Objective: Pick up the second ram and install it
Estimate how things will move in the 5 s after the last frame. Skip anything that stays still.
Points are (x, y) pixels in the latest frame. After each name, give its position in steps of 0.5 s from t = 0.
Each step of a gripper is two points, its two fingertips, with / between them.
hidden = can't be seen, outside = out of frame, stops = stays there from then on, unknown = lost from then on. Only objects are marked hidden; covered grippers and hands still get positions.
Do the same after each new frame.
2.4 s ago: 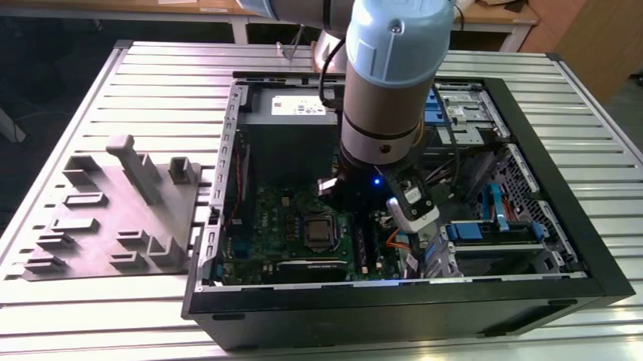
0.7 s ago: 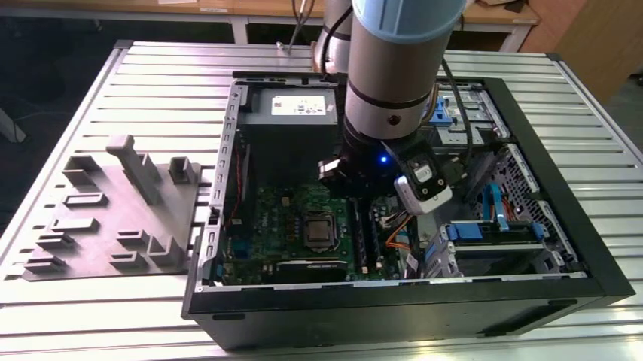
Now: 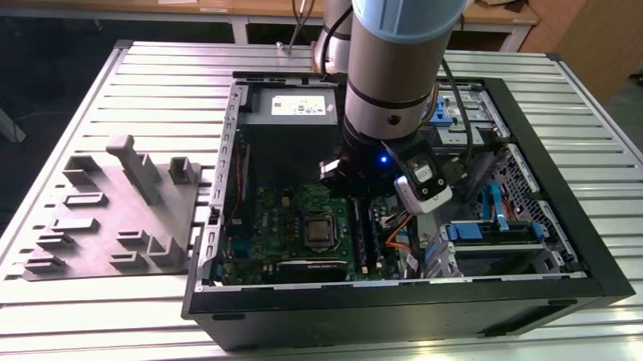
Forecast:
gripper: (367, 210)/(362, 210) (364, 210)/(364, 210) (364, 209)/(364, 209) (364, 209)/(364, 209) (364, 208)/(364, 208) (363, 202)/(363, 202) (362, 194)/(362, 194) stops

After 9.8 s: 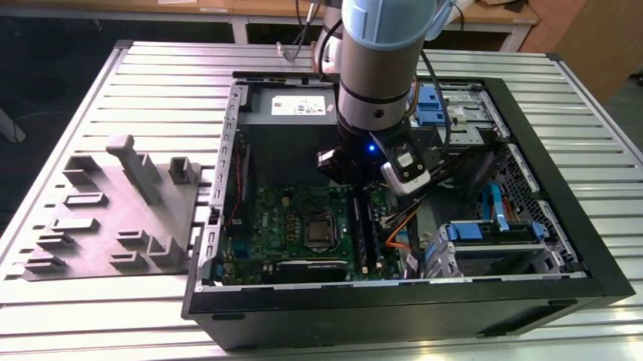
gripper: (358, 196)/(358, 196) (358, 197)/(358, 197) (358, 197)/(358, 197) (359, 192)/(359, 192) (360, 188)/(360, 188) (360, 189)/(360, 189) (361, 194)/(361, 194) (362, 201)/(362, 201) (363, 207)/(362, 207) (364, 215)/(364, 215) (365, 221)/(365, 221)

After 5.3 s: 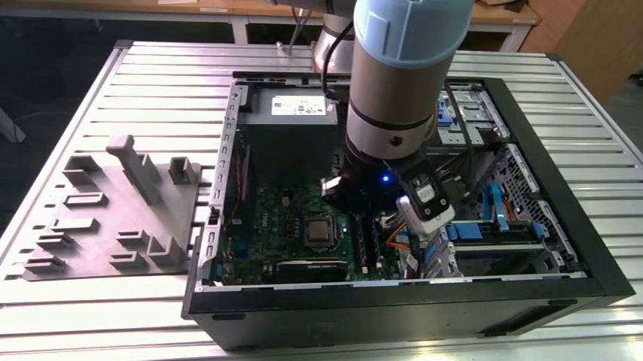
gripper: (366, 224)/(365, 224) (366, 229)/(366, 229) (367, 234)/(367, 234) (368, 237)/(367, 237) (368, 239)/(367, 239) (367, 241)/(367, 241) stops

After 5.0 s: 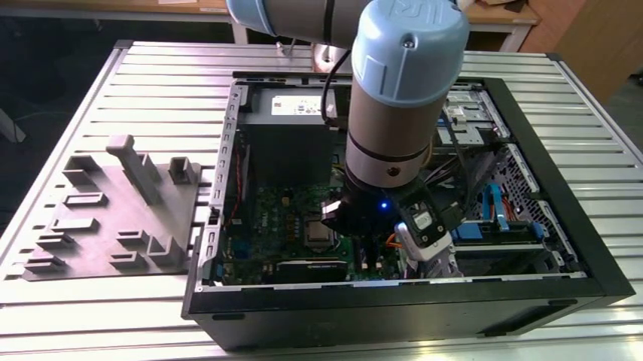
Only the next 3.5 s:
gripper: (365, 245)/(365, 245) (365, 245)/(365, 245) (367, 240)/(367, 240) (368, 236)/(368, 236) (368, 235)/(368, 235) (367, 227)/(367, 227) (365, 217)/(365, 217) (365, 213)/(365, 213)

